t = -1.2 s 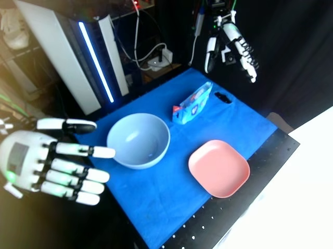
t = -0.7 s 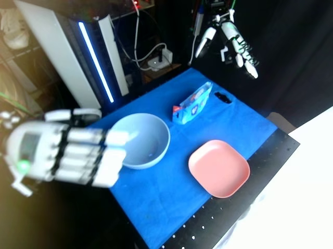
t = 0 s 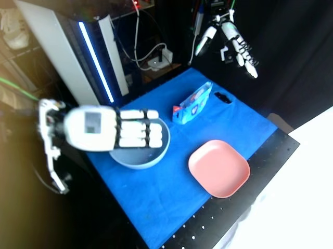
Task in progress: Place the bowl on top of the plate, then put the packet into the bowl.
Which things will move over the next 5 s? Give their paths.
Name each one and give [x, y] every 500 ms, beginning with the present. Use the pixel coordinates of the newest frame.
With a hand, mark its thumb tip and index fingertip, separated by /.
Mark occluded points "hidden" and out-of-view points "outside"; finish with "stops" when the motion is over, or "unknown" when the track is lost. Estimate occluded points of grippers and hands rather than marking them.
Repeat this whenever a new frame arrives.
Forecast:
light blue bowl: [138, 141] [147, 142] [150, 140] [147, 143] [160, 152] [189, 153] [215, 151] [223, 156] [231, 150] [225, 156] [224, 157]
left robot hand: [118, 118]/[158, 115] [126, 137]/[161, 137] [131, 135]/[157, 133] [133, 133]/[157, 130] [145, 134]/[171, 129] [173, 134]/[194, 130] [200, 135]/[216, 132] [204, 137]/[222, 134] [208, 130]/[233, 126] [196, 121]/[238, 124] [174, 101]/[222, 107]
right robot hand: [197, 55]/[256, 77] [195, 57]/[254, 77] [195, 57]/[253, 78] [196, 56]/[254, 77] [198, 56]/[254, 78] [198, 58]/[253, 79] [198, 60]/[253, 81] [196, 60]/[252, 82] [196, 60]/[251, 82] [195, 58]/[251, 83] [193, 64]/[249, 85]

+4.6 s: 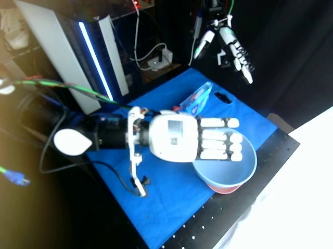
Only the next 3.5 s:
blue packet: [193, 104] [193, 104] [197, 98] [201, 91] [216, 75] [221, 113] [226, 142] [224, 148]
left robot hand: [194, 119]/[238, 123] [169, 97]/[219, 103] [153, 95]/[194, 104] [138, 92]/[170, 105] [136, 95]/[164, 108] [136, 97]/[163, 110] [137, 100]/[164, 111] [129, 107]/[154, 126]
right robot hand: [195, 58]/[251, 83] [192, 65]/[249, 85] [200, 70]/[231, 90] [207, 75]/[214, 95] [223, 55]/[229, 78] [228, 92]/[233, 118] [216, 120]/[252, 151] [212, 95]/[256, 113]

